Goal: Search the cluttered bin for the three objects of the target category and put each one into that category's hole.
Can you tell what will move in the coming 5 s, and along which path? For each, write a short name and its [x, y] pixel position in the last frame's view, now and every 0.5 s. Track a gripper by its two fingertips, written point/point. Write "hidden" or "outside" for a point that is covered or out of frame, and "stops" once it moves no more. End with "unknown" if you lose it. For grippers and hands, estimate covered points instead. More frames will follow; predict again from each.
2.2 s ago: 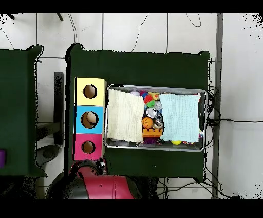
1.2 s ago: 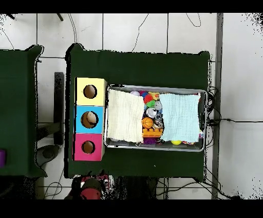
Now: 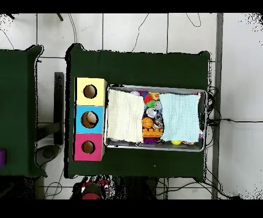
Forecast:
gripper: [95, 177]/[105, 176] [95, 177]/[105, 176] [96, 177]/[105, 176] [98, 176]/[107, 175] [107, 175]/[116, 173] [119, 165]/[127, 163] [125, 157]/[133, 155] [126, 150]/[134, 148] [124, 148]/[131, 146] [122, 149]/[130, 146] [120, 149]/[127, 147]

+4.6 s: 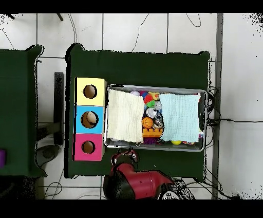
gripper: [122, 149]/[130, 146] [119, 149]/[127, 147] [116, 151]/[124, 148] [117, 153]/[124, 150] [117, 153]/[124, 151] [117, 153]/[124, 150] [118, 151]/[125, 148] [118, 150]/[126, 147] [119, 147]/[126, 145] stops

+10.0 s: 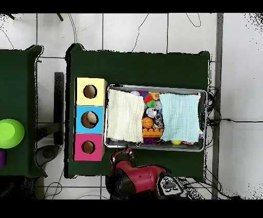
cream cloth: [125, 117] [125, 117] [125, 117] [125, 117] [125, 117] [125, 117] [126, 117] [126, 118] [127, 117] [128, 117] [132, 118]
gripper: [119, 148]/[126, 145] [121, 148]/[128, 145] [125, 143]/[133, 141] [124, 131]/[132, 128] [124, 121]/[132, 118] [126, 121]/[133, 118] [127, 125]/[134, 123] [128, 124]/[135, 122] [131, 123]/[133, 122] [133, 124]/[133, 123] [139, 127]/[139, 127]

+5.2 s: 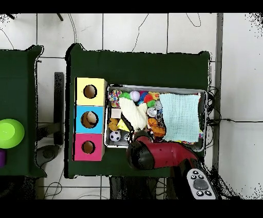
cream cloth: [134, 118] [141, 116] [146, 113] [160, 113] [171, 116] [168, 122] [163, 125] stops
gripper: [143, 128]/[143, 128] [148, 123]/[148, 123] [154, 119]/[154, 119] [168, 118]/[168, 118] [180, 123]/[180, 123] [173, 131]/[174, 130] [165, 132]/[174, 130] [163, 131]/[171, 128] [139, 129]/[147, 125] [122, 131]/[130, 126] [123, 134]/[130, 130]

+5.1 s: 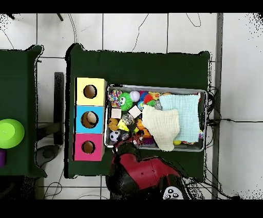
gripper: [124, 135]/[132, 132] [125, 138]/[133, 136] [122, 139]/[130, 136] [121, 139]/[129, 136] [115, 137]/[122, 135] [112, 137]/[119, 135] [112, 136]/[119, 134] [112, 134]/[119, 133] [112, 133]/[119, 132] stops

